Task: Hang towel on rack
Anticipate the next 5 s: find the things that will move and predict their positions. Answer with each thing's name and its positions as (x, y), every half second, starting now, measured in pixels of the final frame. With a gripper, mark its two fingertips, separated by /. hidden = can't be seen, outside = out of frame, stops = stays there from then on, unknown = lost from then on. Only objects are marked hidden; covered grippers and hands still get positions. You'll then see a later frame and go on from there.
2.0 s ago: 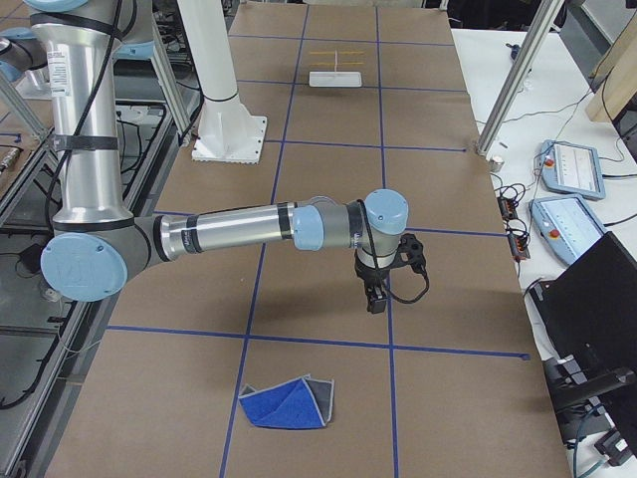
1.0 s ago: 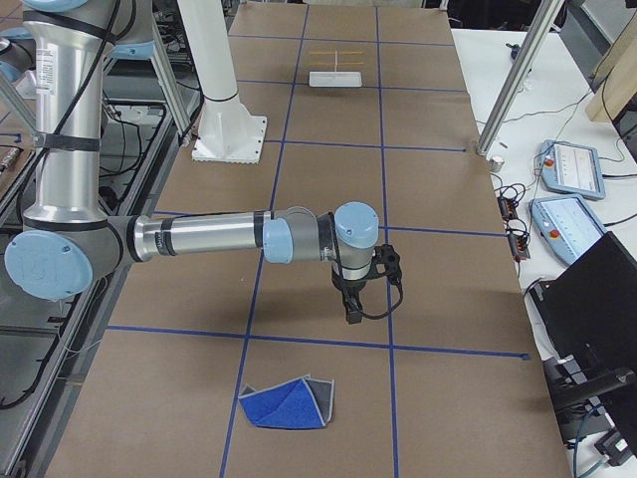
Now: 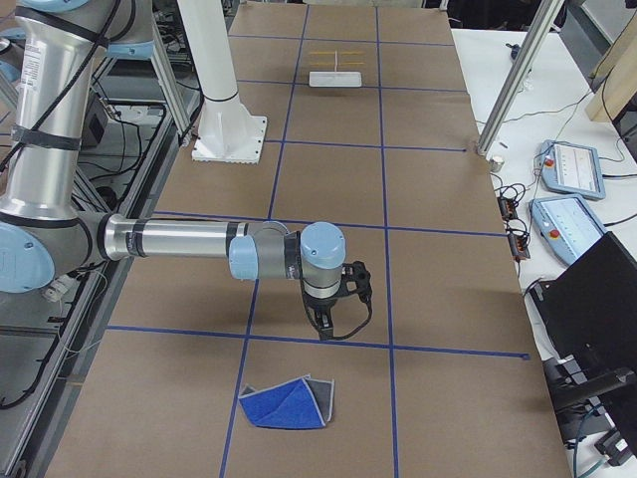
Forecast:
blue and grey towel: (290, 404) (290, 404) (290, 404) (290, 404) (290, 404) (290, 405) (290, 405) (300, 391) (326, 344) (367, 266) (382, 200)
robot's left gripper: outside outside outside outside outside outside outside outside outside (376, 2)/(381, 4) (380, 25)/(393, 25)
robot's right gripper: (317, 300)/(323, 334) (299, 353)/(314, 385) (292, 373)/(309, 401) (292, 381)/(310, 401) (283, 386)/(301, 404) (278, 394)/(297, 412) (283, 401)/(292, 411) (296, 401)/(297, 401) (328, 336)/(328, 336) (368, 250)/(368, 251) (390, 171)/(390, 172)

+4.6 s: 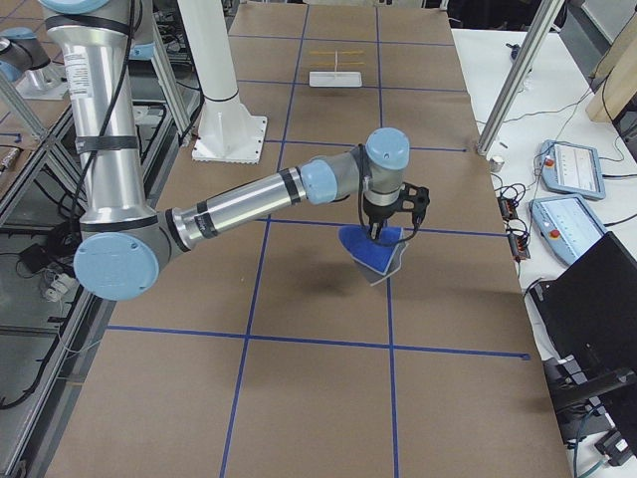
blue and grey towel: (375, 250) (383, 188) (389, 137) (389, 120) (388, 109) (385, 104) (383, 101) (382, 102) (381, 104) (367, 99) (352, 94)
robot's left gripper: (379, 6)/(386, 8) (380, 29)/(394, 29) (373, 50)/(393, 49) (369, 66)/(390, 62) (368, 79)/(388, 73) (364, 82)/(384, 76) (362, 84)/(382, 78) (367, 86)/(378, 83) (372, 85)/(373, 85) (374, 78)/(374, 78) (369, 62)/(369, 61)
robot's right gripper: (375, 231)/(375, 232) (390, 159)/(389, 160) (383, 119)/(383, 120) (384, 100)/(384, 101) (384, 91)/(383, 92) (382, 86)/(381, 87) (378, 83)/(377, 83) (375, 79)/(375, 80) (379, 79)/(376, 83) (387, 77)/(375, 94) (391, 83)/(378, 104)

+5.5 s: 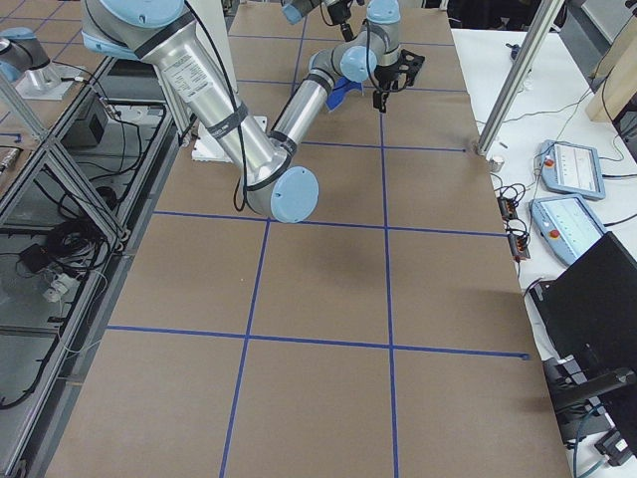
blue and grey towel: (338, 90) (336, 69) (334, 54) (334, 53) (334, 51) (333, 52) (333, 56) stops
robot's left gripper: (355, 56)/(355, 56) (338, 49)/(338, 49) (338, 38)/(338, 38) (340, 30)/(340, 30) (342, 32)/(341, 31) (343, 30)/(340, 27) (350, 20)/(349, 17) (361, 7)/(362, 5) outside/(369, 2) outside/(376, 2) outside/(377, 6)
robot's right gripper: (394, 92)/(382, 112) (394, 98)/(383, 119) (393, 98)/(383, 119) (393, 98)/(383, 119) (393, 98)/(383, 119) (394, 98)/(383, 119) (395, 99)/(384, 120) (399, 107)/(388, 128) (395, 139)/(390, 162) (386, 193)/(388, 218) (357, 235)/(361, 263)

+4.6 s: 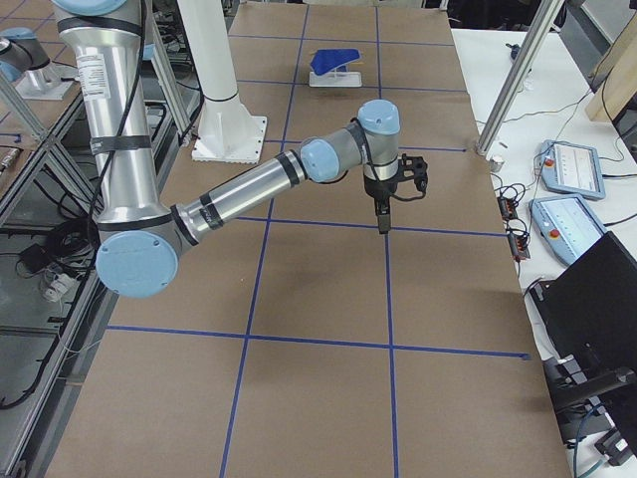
robot's left gripper: outside/(378, 2) outside/(373, 8) (358, 3)/(355, 9) (354, 0)/(350, 8) (352, 2)/(349, 10) (349, 7)/(345, 15) (349, 6)/(345, 15) (351, 3)/(346, 13) stops
robot's right gripper: (381, 204)/(384, 230) (353, 238)/(357, 267) (345, 245)/(348, 274) (345, 244)/(349, 273) (343, 252)/(349, 282) (341, 257)/(350, 287) (341, 255)/(349, 286) (347, 251)/(353, 282) stops

